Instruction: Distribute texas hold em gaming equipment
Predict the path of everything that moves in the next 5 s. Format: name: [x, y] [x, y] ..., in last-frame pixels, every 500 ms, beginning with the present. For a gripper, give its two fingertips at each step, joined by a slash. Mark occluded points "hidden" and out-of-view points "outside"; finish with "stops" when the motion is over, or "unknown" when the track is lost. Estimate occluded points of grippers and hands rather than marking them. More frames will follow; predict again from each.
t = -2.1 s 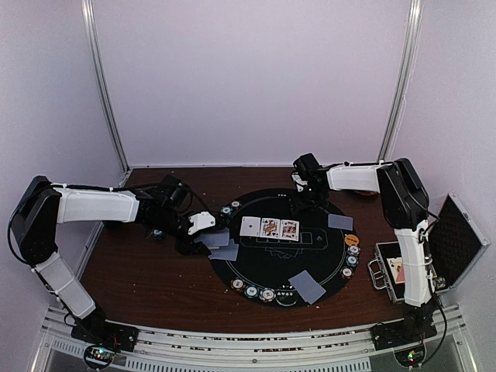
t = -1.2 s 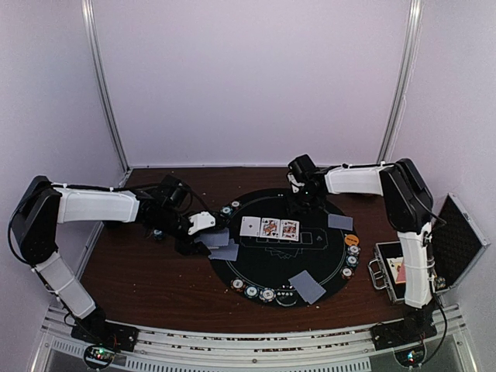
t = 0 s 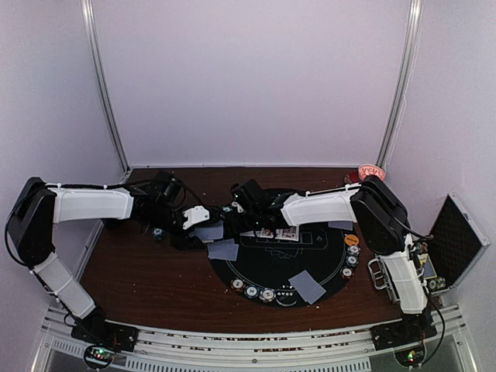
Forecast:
right gripper: [225, 224]/[227, 235] [224, 224]/[226, 235] [223, 224]/[226, 236] [223, 224]/[226, 236] [222, 224]/[226, 236] [222, 224]/[225, 235] [222, 219]/[225, 230] [222, 217]/[224, 229] [218, 223]/[220, 233] [217, 221]/[219, 230] [215, 220]/[219, 228]

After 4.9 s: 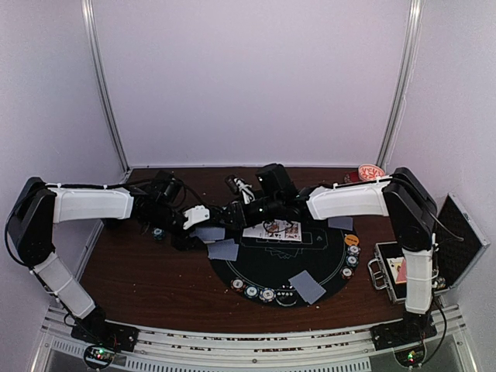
blue-backed playing card: [211, 232] [211, 232] [212, 234] [249, 221] [306, 224] [314, 225] [311, 225] [311, 228] [310, 230] stops
right gripper: [216, 219]/[219, 228] [213, 222]/[217, 230] [216, 226]/[219, 230] [257, 213]/[259, 217] [313, 222]/[314, 226] [318, 225]/[317, 231] [314, 227]/[311, 233] [312, 230]/[310, 235] [312, 230]/[311, 236] [312, 223]/[316, 230] [309, 222]/[316, 229]

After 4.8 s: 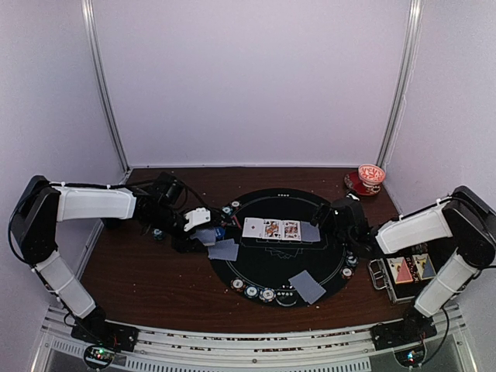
right gripper: [312, 221]/[319, 228] [302, 224]/[311, 231] [302, 219]/[311, 225] [307, 218]/[316, 224] [291, 214]/[301, 221] [241, 222]/[249, 233] [214, 226]/[221, 236] [210, 229]/[217, 238] [208, 231]/[215, 239] [211, 229]/[217, 238] [212, 228]/[217, 236]

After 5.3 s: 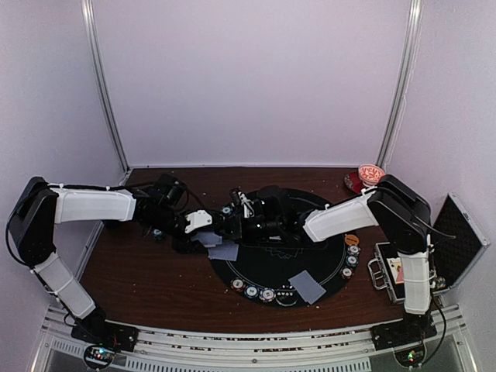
blue-backed playing card: [208, 237] [221, 236] [251, 226] [309, 219] [332, 226] [334, 232] [332, 232] stops
right gripper: [214, 231]/[217, 236] [229, 228]/[231, 232] [260, 221]/[262, 225] [316, 218]/[317, 223] [334, 226]/[333, 231] [333, 231]/[331, 236] [329, 231]/[328, 236] [325, 229]/[325, 235] [324, 228]/[325, 234] [324, 226]/[325, 233] [324, 224]/[326, 231]

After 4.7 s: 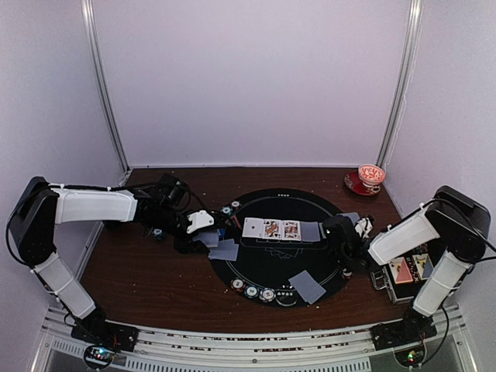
blue-backed card deck: [206, 239] [206, 239] [206, 239] [216, 223] [239, 198] [262, 194] [272, 198] [273, 197] [273, 197] [270, 194] [267, 194]
left gripper: [215, 222]/[208, 250] [215, 223]/[208, 251] [215, 223]/[208, 251] [226, 209]/[216, 233] [250, 185]/[237, 208] [273, 183]/[260, 202] [283, 188]/[271, 205] [284, 188]/[271, 205] [285, 187]/[271, 204] [280, 183]/[263, 203] [239, 149]/[231, 181]
right gripper: [324, 226]/[325, 232] [324, 222]/[326, 230] [323, 219]/[327, 227] [317, 204]/[322, 218] [323, 207]/[325, 223] [329, 217]/[328, 232] [330, 220]/[327, 236] [332, 220]/[329, 236] [332, 219]/[330, 235] [336, 213]/[334, 229] [346, 198]/[344, 215]

